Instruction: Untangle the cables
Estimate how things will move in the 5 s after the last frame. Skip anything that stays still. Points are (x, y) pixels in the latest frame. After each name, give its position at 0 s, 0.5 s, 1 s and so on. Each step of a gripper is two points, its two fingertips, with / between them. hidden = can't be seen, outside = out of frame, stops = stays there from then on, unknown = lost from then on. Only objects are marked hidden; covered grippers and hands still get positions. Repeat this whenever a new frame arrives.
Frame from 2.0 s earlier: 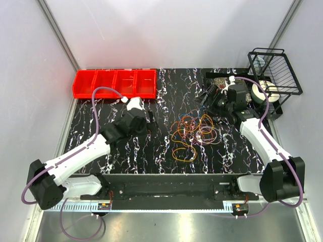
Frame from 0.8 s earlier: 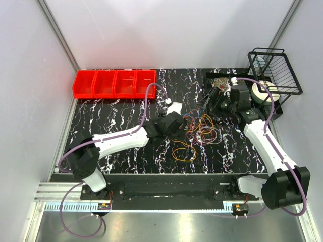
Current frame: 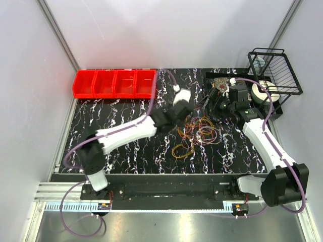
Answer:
yellow cable: (192, 136) (165, 135) (142, 141) (145, 139) (145, 140) (145, 140) (144, 138) (143, 136) (138, 131) (119, 115) (98, 90)
robot's left gripper: (179, 117)/(179, 117) (139, 77)/(139, 77) (139, 120)/(139, 120) (129, 131)/(147, 131) (133, 134)/(151, 135) (135, 138)/(151, 139) (140, 140)/(143, 140) (138, 142)/(138, 142) (126, 124)/(126, 124) (104, 96)/(104, 96) (77, 64)/(77, 64)
robot's right gripper: (196, 106)/(209, 114) (196, 106)/(208, 114) (194, 107)/(205, 116) (193, 108)/(205, 117) (192, 109)/(204, 118) (192, 111)/(203, 119) (192, 112)/(203, 120) (192, 112)/(203, 121) stops

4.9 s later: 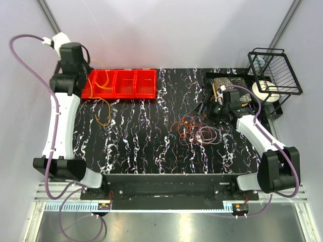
yellow cable: (100, 92) (87, 80) (92, 76) (98, 71) (101, 65) (102, 58) (100, 56) (95, 60) (96, 66) (97, 68) (99, 68)
robot's left gripper: (82, 68)/(82, 68) (65, 45)/(65, 45) (75, 45)/(75, 45) (82, 40)/(82, 40) (86, 34)/(86, 34) (84, 24)/(84, 24) (89, 50)/(89, 50) (73, 28)/(73, 28) (77, 36)/(77, 36) (81, 37)/(81, 37) (81, 36)/(81, 36)
robot's right gripper: (190, 114)/(201, 122) (189, 114)/(200, 123) (189, 116)/(200, 124) (189, 118)/(200, 127) (190, 121)/(202, 129) (190, 122)/(202, 130) (190, 123)/(202, 132) (189, 124)/(201, 132) stops

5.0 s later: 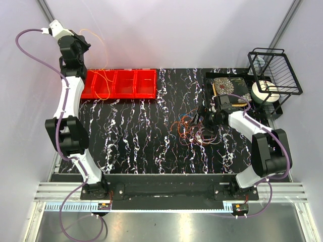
yellow cable: (99, 68) (99, 68) (101, 66) (103, 67) (104, 74) (104, 80) stops
robot's left gripper: (81, 36)/(81, 36) (83, 37)/(83, 37) (85, 35)/(85, 35) (88, 34)/(88, 34) (91, 59)/(91, 59) (90, 66)/(90, 66) (96, 73)/(96, 73) (96, 72)/(100, 67) (85, 59)/(90, 52) (125, 85)/(133, 82) (165, 119)/(175, 120)
robot's right gripper: (189, 126)/(201, 134) (188, 128)/(201, 136) (188, 130)/(200, 138) (187, 132)/(200, 139) (187, 132)/(199, 140) (186, 132)/(198, 140) (186, 132)/(198, 140) (186, 132)/(198, 140) (185, 133)/(197, 140) (184, 129)/(197, 136) (198, 120)/(212, 128)

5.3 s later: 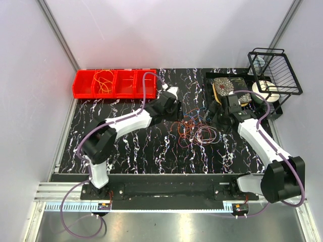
blue cable: (193, 116) (193, 116) (189, 105) (183, 88) (157, 105) (148, 124) (147, 124) (147, 124) (146, 119) (145, 101) (148, 87)
orange cable: (186, 126) (186, 126) (186, 123) (185, 120) stops
robot's left gripper: (175, 116)/(183, 117) (178, 114)/(183, 115) (181, 116)/(181, 116) (171, 74)/(171, 74) (142, 127)/(159, 129) (110, 131)/(129, 129) (99, 137)/(118, 133) (93, 137)/(112, 132) stops
robot's right gripper: (202, 120)/(216, 129) (198, 123)/(211, 132) (197, 123)/(210, 132) (196, 120)/(209, 128) (193, 116)/(205, 125) (169, 124)/(181, 129) (155, 123)/(164, 126) (155, 124)/(159, 125) (154, 118)/(154, 118) (144, 80)/(144, 80) (145, 60)/(145, 60)

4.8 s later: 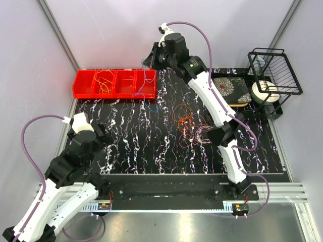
blue cable: (148, 88) (146, 76) (142, 63) (144, 76) (144, 81) (144, 83) stops
robot's left gripper: (91, 137)/(110, 131) (90, 137)/(109, 131) (88, 138)/(107, 131) (88, 138)/(107, 130) (88, 138)/(107, 130) (87, 138)/(106, 130) (88, 138)/(107, 130) (111, 131)/(127, 127) (154, 127)/(168, 129) (183, 126)/(196, 129) (197, 131)/(208, 135)
robot's right gripper: (143, 63)/(143, 63) (144, 42)/(144, 42) (141, 40)/(141, 40) (143, 61)/(143, 61) (142, 75)/(142, 75) (142, 79)/(142, 79) (137, 71)/(151, 71) (165, 67)/(181, 73) (193, 111)/(208, 119) (205, 114)/(218, 125) (215, 114)/(228, 125)

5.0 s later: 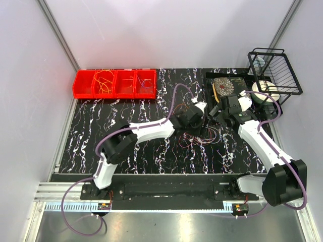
pink cable: (195, 136) (195, 136) (194, 136) (192, 132) (180, 109) (144, 107) (135, 104) (128, 90) (125, 75) (124, 78) (124, 81)
robot's left gripper: (197, 131)/(208, 134) (199, 131)/(208, 134) (201, 133)/(203, 133) (200, 131)/(200, 131) (190, 98)/(190, 98) (159, 92)/(159, 92) (143, 97)/(143, 97) (132, 73)/(132, 73) (123, 50)/(123, 50) (121, 60)/(121, 60) (125, 65)/(125, 65)
robot's right gripper: (214, 114)/(227, 125) (215, 114)/(229, 125) (215, 114)/(228, 125) (214, 114)/(227, 125) (211, 113)/(224, 124) (204, 114)/(217, 123) (201, 115)/(213, 124) (198, 116)/(210, 125) (195, 120)/(206, 128) (193, 122)/(204, 130) (192, 123)/(203, 131)

